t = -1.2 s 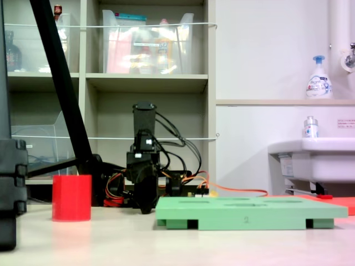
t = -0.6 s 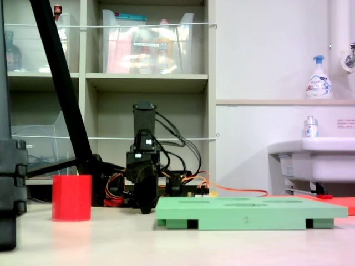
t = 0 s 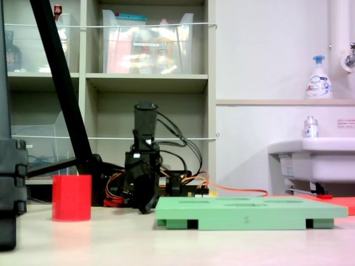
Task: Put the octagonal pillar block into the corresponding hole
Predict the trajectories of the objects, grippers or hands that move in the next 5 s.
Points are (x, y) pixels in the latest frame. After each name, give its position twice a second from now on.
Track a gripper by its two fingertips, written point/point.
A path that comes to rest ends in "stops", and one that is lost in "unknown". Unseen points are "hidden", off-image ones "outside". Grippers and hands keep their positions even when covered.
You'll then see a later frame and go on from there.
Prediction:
red octagonal pillar block: (72, 198) (72, 198) (72, 198) (72, 198) (72, 198) (72, 197) (72, 196) (113, 183) (181, 162) (218, 166) (246, 175)
black robot gripper: (140, 207)/(145, 213) (106, 156)/(138, 167) (84, 131)/(123, 151) (62, 142)/(111, 168) (39, 162)/(100, 191) (44, 170)/(99, 191) (49, 179)/(97, 191) (93, 170)/(137, 176) (163, 152)/(205, 153) (199, 159)/(241, 154) (225, 170)/(267, 161)

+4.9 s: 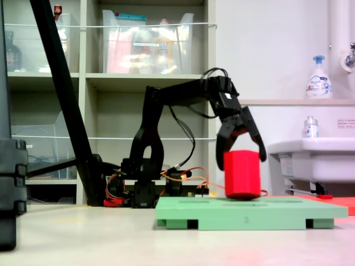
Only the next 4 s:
red octagonal pillar block: (242, 175) (262, 176) (279, 179) (281, 187) (284, 197) stops
black robot gripper: (221, 170)/(263, 161) (240, 174)/(282, 162) (255, 178)/(297, 164) (255, 185)/(301, 173) (238, 182)/(289, 174) (174, 138)/(201, 136) (128, 145)/(143, 153) (128, 200)/(139, 213) (141, 210)/(143, 213)

